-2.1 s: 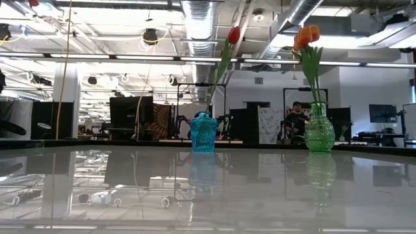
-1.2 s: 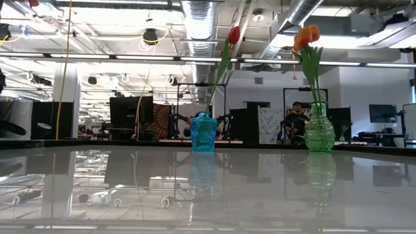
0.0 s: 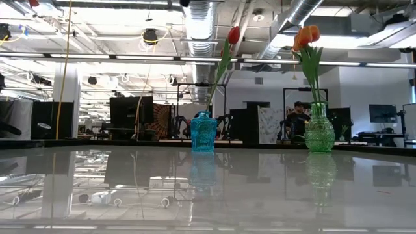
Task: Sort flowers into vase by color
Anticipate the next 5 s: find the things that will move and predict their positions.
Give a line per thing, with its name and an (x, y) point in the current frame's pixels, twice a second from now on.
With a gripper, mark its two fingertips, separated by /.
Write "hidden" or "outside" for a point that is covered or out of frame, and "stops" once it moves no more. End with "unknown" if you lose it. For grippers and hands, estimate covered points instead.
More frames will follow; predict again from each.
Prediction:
red tulip with green stem: hidden (190, 16) (192, 44) (199, 51) (205, 58) (198, 62) (191, 70) (193, 70) (191, 72) stops
robot's left gripper: outside (196, 12)/(196, 12) (199, 45)/(199, 45) (210, 60)/(210, 60) (210, 66)/(210, 66) (207, 71)/(207, 71) (206, 81)/(207, 79) (205, 92)/(208, 87) (181, 98)/(182, 95) (165, 74)/(164, 69) (170, 2)/outside

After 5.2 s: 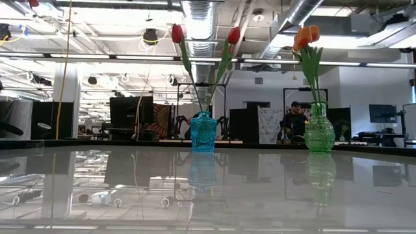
robot's left gripper: outside outside (127, 13)/outside (128, 48)/(126, 34) (123, 63)/(121, 48) (112, 66)/(111, 52) (113, 58)/(111, 44) (116, 65)/(114, 51) (115, 70)/(114, 60) (114, 70)/(114, 69) (114, 70)/(114, 70)
robot's right gripper: outside outside (281, 5)/(280, 5) (275, 49)/(275, 49) (280, 68)/(280, 68) (301, 68)/(301, 68) (319, 47)/(319, 47) (318, 57)/(318, 57) (318, 71)/(318, 71) (319, 74)/(319, 75) (319, 75)/(319, 76)

